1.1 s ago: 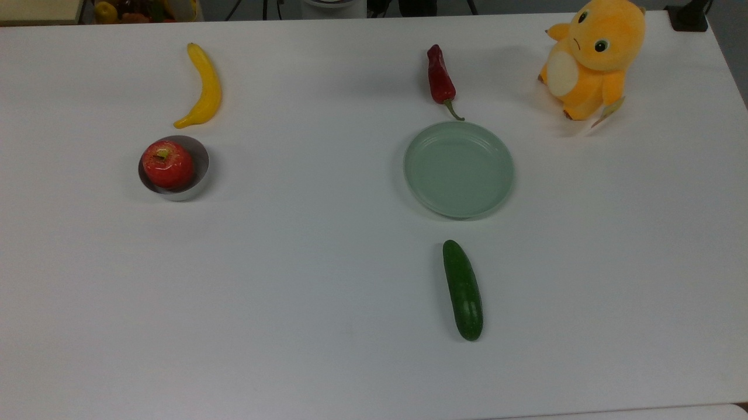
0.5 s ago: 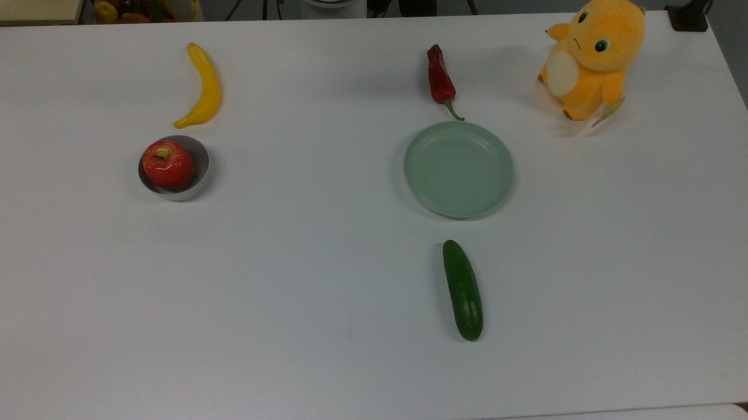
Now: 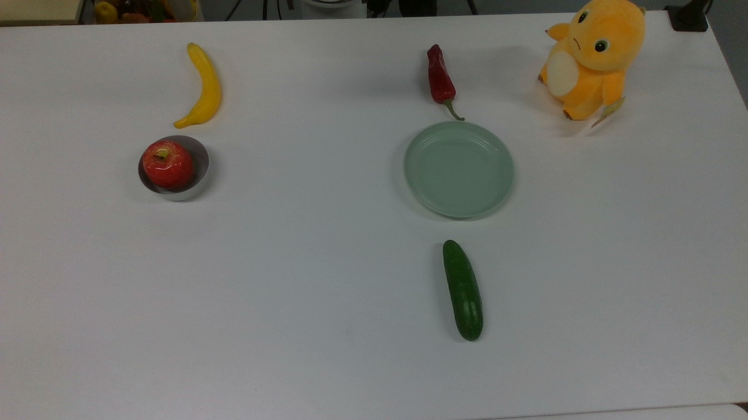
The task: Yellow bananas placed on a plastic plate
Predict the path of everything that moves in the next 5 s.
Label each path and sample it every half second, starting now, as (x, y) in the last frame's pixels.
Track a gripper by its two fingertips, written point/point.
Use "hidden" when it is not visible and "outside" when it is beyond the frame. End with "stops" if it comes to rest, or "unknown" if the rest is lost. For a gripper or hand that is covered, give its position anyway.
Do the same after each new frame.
gripper: (293, 4)/outside (260, 31)/(321, 25) (197, 73)/(254, 68) (187, 104)/(239, 101) (197, 114)/(246, 111) (208, 119)/(255, 116) (209, 117)/(256, 113) (196, 111)/(243, 109) (180, 94)/(227, 95) (185, 91)/(229, 91) (202, 93)/(221, 93)

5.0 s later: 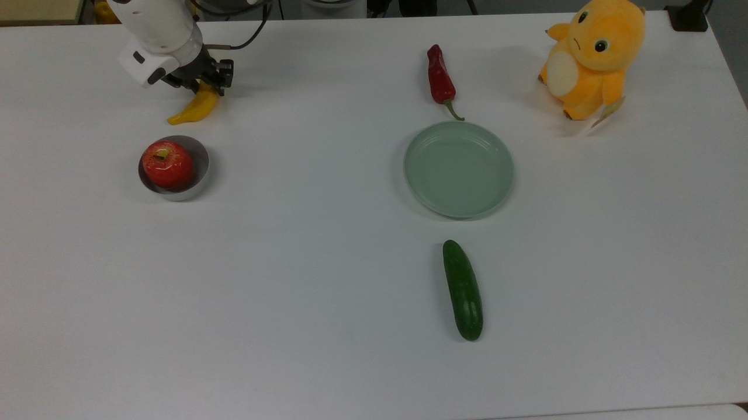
yellow banana: (205, 86) (202, 84) (209, 79) (256, 87) (347, 112) (420, 139) (457, 167) (470, 175) stops
gripper: (200, 93)/(222, 93) (202, 93)/(217, 93) (210, 83)/(226, 82) (252, 86)/(270, 84) (348, 108)/(366, 104) (422, 141)/(439, 137) (460, 168)/(477, 164) (470, 179)/(488, 174) (454, 179)/(503, 166) (400, 83)/(460, 71) outside

